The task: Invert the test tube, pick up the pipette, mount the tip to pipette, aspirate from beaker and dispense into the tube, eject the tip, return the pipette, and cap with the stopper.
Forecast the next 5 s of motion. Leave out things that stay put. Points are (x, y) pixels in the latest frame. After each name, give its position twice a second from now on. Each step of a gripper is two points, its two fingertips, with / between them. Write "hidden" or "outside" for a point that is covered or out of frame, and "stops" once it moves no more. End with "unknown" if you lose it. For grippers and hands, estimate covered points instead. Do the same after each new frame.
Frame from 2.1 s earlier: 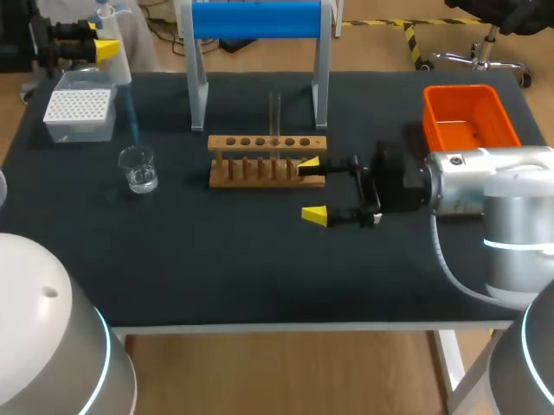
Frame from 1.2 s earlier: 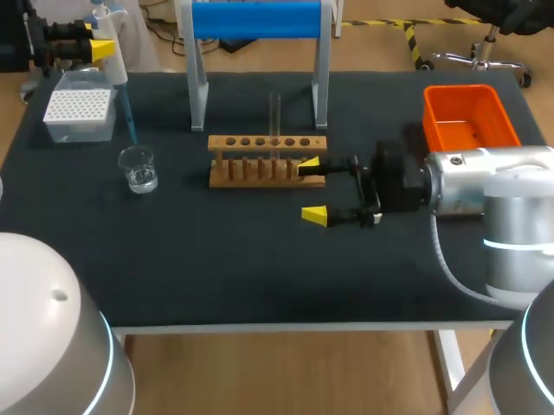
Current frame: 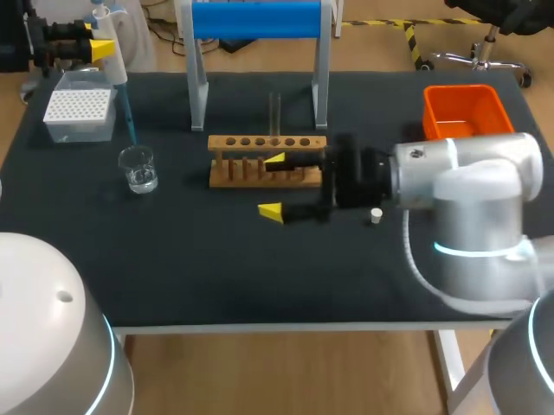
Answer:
white pipette with blue tip: (113, 59) (113, 59) (113, 59) (113, 59) (113, 59) (112, 60) (112, 70) (116, 82) (118, 94) (119, 99) (120, 106)
robot's left gripper: (111, 34)/(114, 43) (111, 34)/(114, 43) (111, 34)/(114, 43) (111, 34)/(114, 43) (111, 34)/(114, 43) (110, 34)/(114, 43) (109, 46)/(112, 55) (113, 60)/(117, 68) (115, 72)/(119, 80) (116, 79)/(120, 86) (118, 86)/(122, 93)
robot's right gripper: (256, 208)/(260, 169) (231, 210)/(242, 171) (214, 207)/(229, 172) (202, 208)/(220, 174) (198, 209)/(216, 175) stops

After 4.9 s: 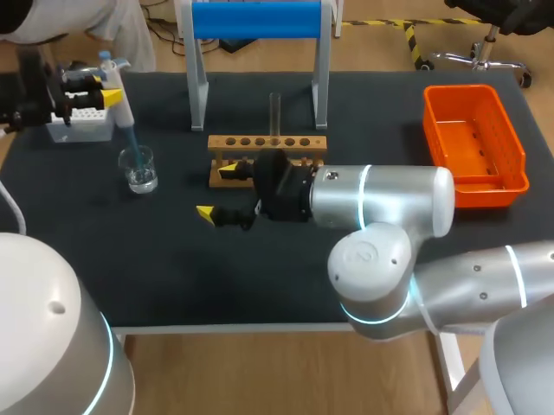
robot's right gripper: (196, 209)/(215, 176) (196, 209)/(215, 176) (196, 209)/(215, 176) (196, 209)/(215, 176) (196, 209)/(215, 176) (196, 209)/(215, 176) (197, 209)/(215, 176) (201, 201)/(219, 166) (210, 172)/(227, 136) (218, 126)/(231, 86) (200, 91)/(206, 49)

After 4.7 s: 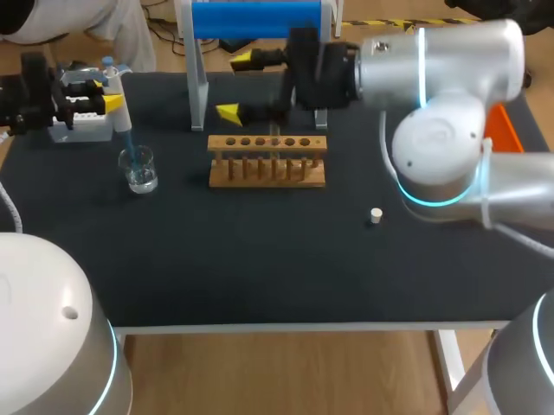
robot's right gripper: (216, 110)/(227, 69) (189, 82)/(193, 41) (157, 64)/(159, 28) (136, 45)/(136, 33) (121, 41)/(121, 41) (107, 49)/(107, 49) (100, 55)/(100, 54) (99, 58)/(99, 58) (100, 61)/(100, 61) (103, 70)/(103, 70) (101, 65)/(101, 65)

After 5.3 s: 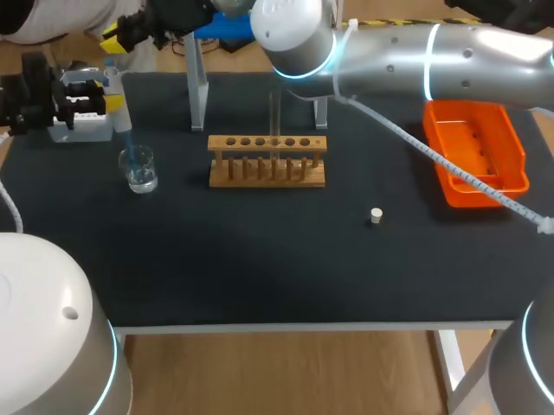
robot's right gripper: (101, 48)/(102, 43) (154, 49)/(155, 18) (238, 64)/(235, 31) (305, 73)/(301, 42) (315, 97)/(311, 65) (315, 97)/(311, 65) (313, 103)/(309, 70) (303, 112)/(295, 80) (295, 122)/(284, 92) (286, 128)/(275, 99) (279, 133)/(266, 105)

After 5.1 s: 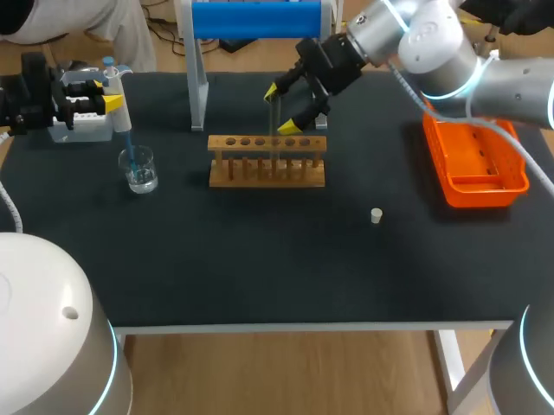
white pipette with blue tip: (119, 110) (119, 110) (119, 110) (119, 110) (119, 110) (119, 106) (121, 97) (123, 84) (131, 66) (164, 47) (201, 27)
robot's left gripper: (117, 90)/(122, 97) (117, 90)/(122, 97) (117, 90)/(122, 97) (117, 90)/(122, 97) (117, 90)/(122, 97) (119, 86)/(123, 94) (119, 75)/(124, 83) (121, 60)/(126, 68) (130, 43)/(135, 52) outside/(163, 8) outside

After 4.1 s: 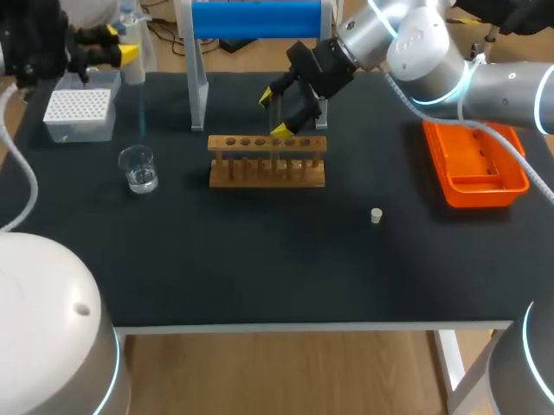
white pipette with blue tip: (133, 62) (171, 43) (209, 24) (247, 4) (252, 4) (258, 4) (264, 4) (272, 5) (276, 6) (277, 9) (276, 12)
robot's left gripper: (133, 37)/(139, 46) outside outside outside outside outside outside outside outside outside outside

